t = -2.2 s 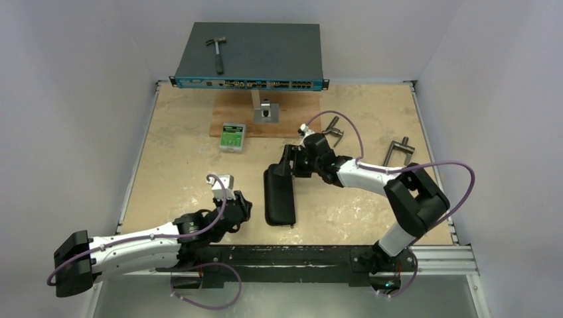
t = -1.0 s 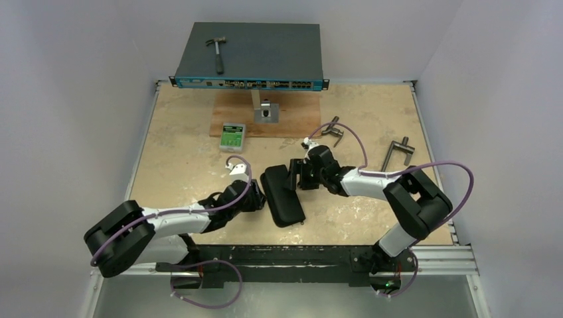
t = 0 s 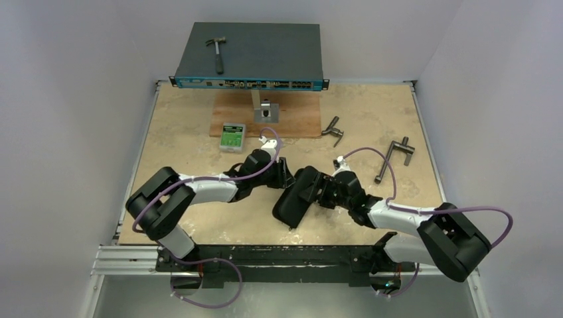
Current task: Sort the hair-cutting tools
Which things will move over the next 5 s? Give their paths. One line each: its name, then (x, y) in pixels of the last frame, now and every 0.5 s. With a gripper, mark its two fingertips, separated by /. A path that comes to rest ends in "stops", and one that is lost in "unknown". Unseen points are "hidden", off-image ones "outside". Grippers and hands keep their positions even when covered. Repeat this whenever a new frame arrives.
robot's left gripper: (288, 179)/(295, 180) (280, 175)/(287, 176) (277, 191)/(285, 194) (280, 194)/(288, 196) (278, 192)/(285, 195) (267, 196)/(275, 199) (274, 218)/(280, 224) (276, 218)/(288, 230) (278, 219)/(285, 227) (282, 221)/(286, 226) (283, 222)/(284, 223)
robot's right gripper: (299, 194)/(313, 198) (300, 189)/(313, 195) (299, 188)/(309, 193) (300, 189)/(305, 191) stops

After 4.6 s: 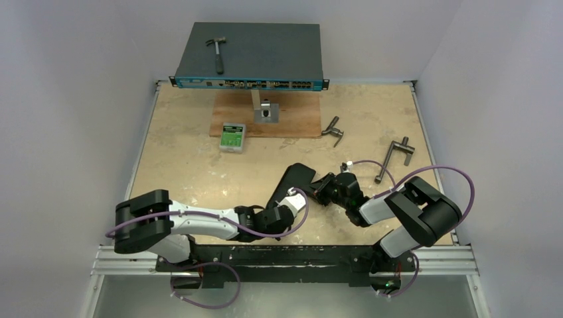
robot's left gripper: (283, 222)/(285, 225) (283, 222)/(283, 223) (279, 222)/(279, 222) (274, 223)/(274, 224) (267, 224)/(268, 225) (260, 223)/(260, 223) (273, 224)/(279, 230) (281, 218)/(289, 227) (281, 218)/(284, 220) (275, 217)/(279, 220) (266, 206)/(281, 215)
robot's right gripper: (302, 187)/(303, 189) (302, 188)/(303, 189) (303, 188)/(304, 190) (303, 189)/(304, 191) (303, 189)/(304, 191) (305, 188)/(306, 189) (304, 189)/(306, 190) (304, 189)/(306, 190) (306, 189)/(308, 190) (306, 192)/(308, 193) (302, 195)/(309, 199)

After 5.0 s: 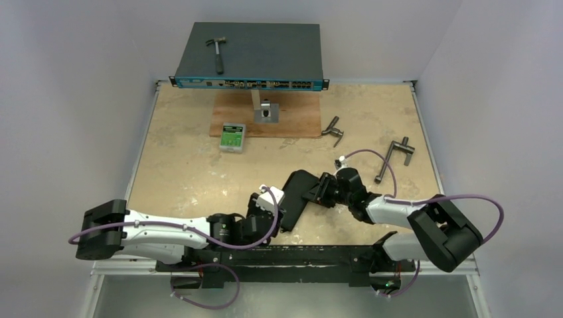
black zippered case: (296, 200) (291, 200) (287, 199) (288, 200) (289, 200) (288, 196) (287, 192) (285, 196) (286, 195) stops
robot's left gripper: (266, 206)/(281, 215) (263, 195)/(279, 199) (274, 203)/(286, 206) (281, 203)/(283, 203) (281, 203)/(282, 203) (281, 199)/(281, 199) (282, 197)/(283, 197) (263, 200)/(279, 204) (271, 217)/(285, 226) (280, 218)/(291, 226) (279, 223)/(291, 231)
robot's right gripper: (303, 195)/(309, 198) (297, 194)/(308, 199) (289, 192)/(299, 196) (291, 195)/(303, 199) (294, 199)/(306, 203) (289, 193)/(298, 196) (295, 194)/(296, 194) (292, 196)/(294, 197) (295, 196)/(296, 197) stops

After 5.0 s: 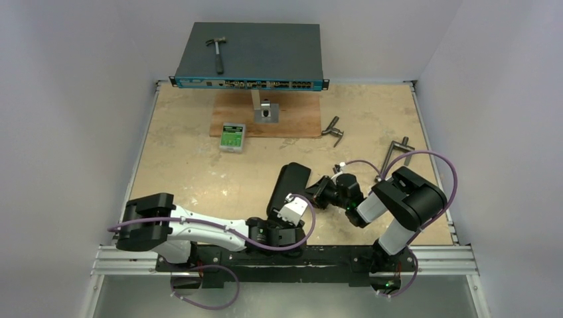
black zippered case: (289, 192) (291, 191) (291, 191) (292, 191) (294, 190) (295, 190) (296, 190) (296, 190) (298, 189) stops
robot's left gripper: (278, 223)/(291, 231) (281, 220)/(290, 225) (286, 221)/(291, 223) (288, 221)/(289, 222) (284, 222)/(286, 223) (276, 225)/(277, 226) (286, 222)/(295, 230) (288, 218)/(296, 225) (285, 216)/(293, 222) (290, 217)/(293, 219) (292, 218)/(293, 218)

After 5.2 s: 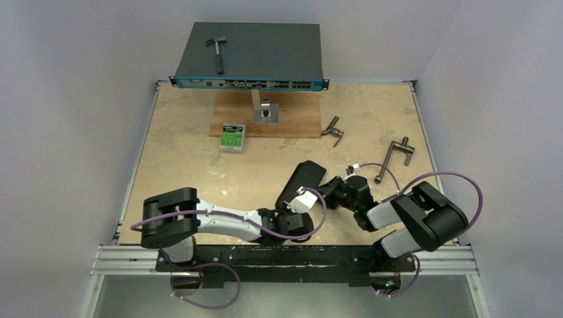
robot's left gripper: (290, 219)/(290, 220) (280, 222)/(281, 222) (273, 221)/(278, 224) (283, 217)/(297, 228) (277, 207)/(293, 218) (272, 200)/(288, 207) (274, 191)/(292, 195) (286, 198)/(301, 202) (289, 198)/(291, 199) stops
robot's right gripper: (308, 192)/(309, 193) (308, 194)/(309, 195) (308, 194)/(309, 196) (310, 195)/(311, 196) (312, 192)/(313, 193) (314, 193)/(316, 194) (308, 194)/(320, 199) (300, 189)/(313, 195) (300, 186)/(312, 191) (300, 186)/(314, 191) (301, 189)/(315, 194)

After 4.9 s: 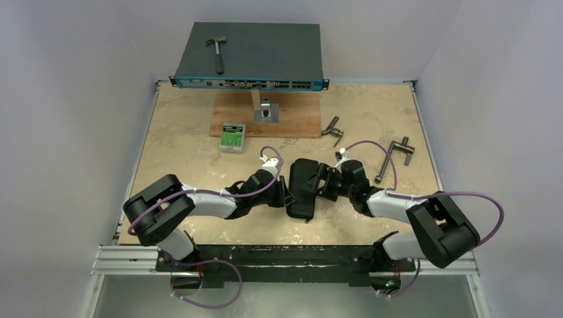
black zippered case: (303, 189) (299, 187) (296, 190) (295, 198) (295, 203) (295, 201) (294, 198) (292, 193) (293, 192) (293, 187) (292, 186)
robot's left gripper: (291, 199)/(294, 199) (290, 198)/(292, 199) (290, 198)/(292, 198) (269, 188)/(284, 189) (259, 201)/(274, 201) (262, 200)/(274, 200) (263, 196)/(274, 197) (267, 195)/(278, 198) (275, 191)/(284, 194) (283, 188)/(292, 188) (281, 187)/(290, 188)
robot's right gripper: (301, 188)/(315, 193) (299, 189)/(310, 194) (305, 190)/(306, 191) (302, 201)/(304, 202) (302, 201)/(304, 202) (302, 202)/(303, 203) (302, 197)/(303, 198) (301, 193)/(301, 194) stops

